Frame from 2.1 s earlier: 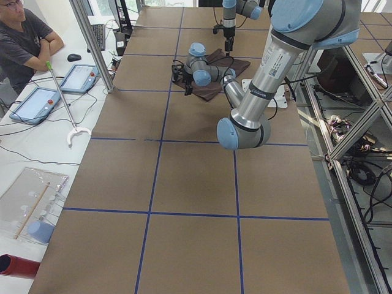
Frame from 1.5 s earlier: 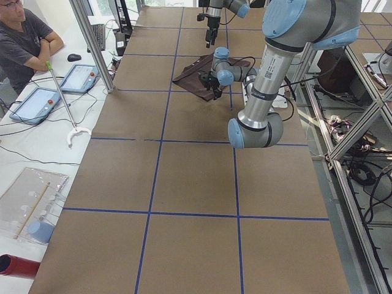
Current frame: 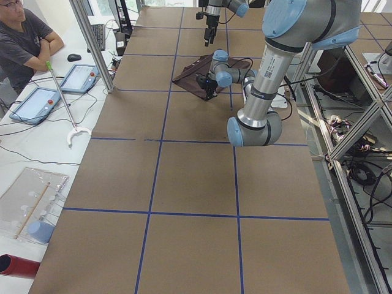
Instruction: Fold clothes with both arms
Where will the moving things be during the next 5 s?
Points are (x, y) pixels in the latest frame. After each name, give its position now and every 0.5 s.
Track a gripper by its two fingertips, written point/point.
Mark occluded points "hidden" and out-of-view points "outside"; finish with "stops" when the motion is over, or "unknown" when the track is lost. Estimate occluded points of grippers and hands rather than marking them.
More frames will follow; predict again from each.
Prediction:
dark brown cloth: (211, 75) (207, 77) (200, 81) (191, 86) (181, 90) stops
robot's left gripper: (208, 101)/(207, 99) (200, 100)/(199, 99) (180, 105)/(180, 104) (153, 109)/(153, 109) (143, 102)/(143, 102) (136, 104)/(136, 97) (139, 103)/(140, 92) (152, 89)/(153, 77) (157, 87)/(158, 75) stops
robot's right gripper: (207, 48)/(211, 45) (207, 47)/(211, 44) (207, 47)/(211, 44) (207, 47)/(211, 44) (207, 47)/(211, 45) (207, 49)/(211, 46) (204, 57)/(207, 52) (206, 74)/(207, 66) (211, 82)/(211, 74) stops

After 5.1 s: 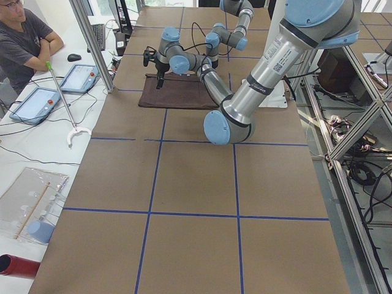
robot's right gripper: (213, 83)/(213, 74) (213, 82)/(213, 73) (212, 81)/(212, 71) (212, 77)/(212, 67) (213, 72)/(213, 63) (207, 71)/(207, 63) (204, 78)/(203, 69) (208, 80)/(208, 71) (210, 80)/(210, 71) (209, 79)/(209, 69) (209, 70)/(209, 60)

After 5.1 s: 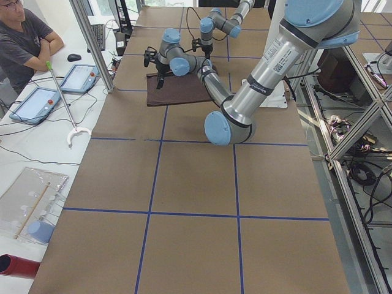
robot's left gripper: (158, 89)/(159, 77) (158, 89)/(159, 77) (158, 88)/(159, 76) (158, 88)/(159, 76) (158, 87)/(159, 75) (158, 86)/(159, 74) (158, 85)/(160, 73) (159, 85)/(160, 73) (170, 91)/(170, 78) (210, 96)/(205, 85) (225, 101)/(218, 91)
robot's right gripper: (209, 67)/(208, 58) (203, 62)/(202, 53) (194, 64)/(193, 55) (191, 69)/(190, 60) (192, 70)/(191, 61) (193, 71)/(192, 62) (193, 71)/(192, 62) (188, 64)/(187, 55) (185, 55)/(184, 47) (187, 52)/(187, 45) (187, 51)/(188, 45)

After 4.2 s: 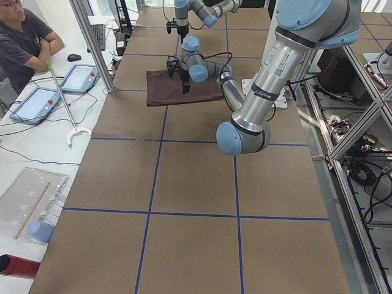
robot's left gripper: (184, 93)/(181, 81) (218, 98)/(212, 88) (225, 101)/(219, 92) (224, 99)/(220, 94) (222, 96)/(222, 96) (219, 97)/(218, 97) stops
robot's right gripper: (185, 53)/(184, 46) (187, 51)/(187, 45) (187, 51)/(188, 45) (187, 51)/(188, 45) (187, 51)/(188, 45) (192, 57)/(195, 51) (204, 70)/(210, 65) (212, 76)/(220, 70) (214, 78)/(222, 72) stops

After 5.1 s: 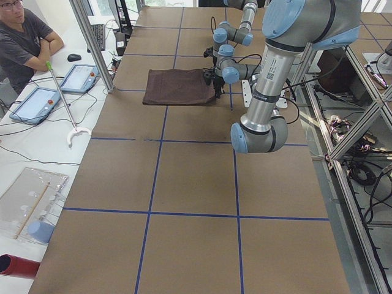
dark brown cloth: (181, 87) (181, 87) (181, 87) (181, 87) (181, 87) (181, 87) (181, 87) (181, 87) (184, 89) (187, 91) (191, 93)
robot's left gripper: (216, 97)/(216, 97) (216, 97)/(216, 97) (216, 98)/(216, 97) (216, 97)/(216, 97) (216, 97)/(216, 97) (216, 97)/(216, 97) (216, 97)/(216, 97) (216, 97)/(216, 97) (217, 95)/(217, 95) (230, 92)/(230, 92) (232, 92)/(232, 92)
robot's right gripper: (214, 80)/(221, 74) (215, 80)/(221, 74) (215, 80)/(222, 74) (215, 80)/(221, 75) (215, 80)/(221, 75) (215, 79)/(219, 76) (216, 78)/(217, 77) (216, 76)/(216, 76) (216, 75)/(216, 75) (222, 72)/(222, 72) (223, 72)/(223, 72)

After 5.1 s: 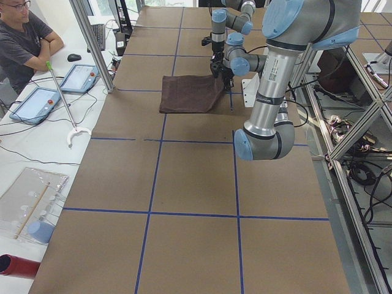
dark brown cloth: (192, 93) (188, 94) (183, 95) (179, 96) (176, 97) stops
robot's left gripper: (228, 91)/(228, 91) (203, 89)/(202, 89) (185, 94)/(185, 94) (174, 99)/(174, 99) (149, 112)/(149, 109) (145, 111)/(144, 99) (149, 105)/(149, 93) stops
robot's right gripper: (220, 71)/(220, 71) (200, 69)/(200, 69) (186, 74)/(186, 74) (177, 78)/(177, 78) (159, 76)/(162, 74) (154, 73)/(160, 67) (172, 81)/(176, 73) (186, 90)/(187, 81) (190, 91)/(190, 86) (191, 90)/(191, 90) (185, 86)/(185, 86)

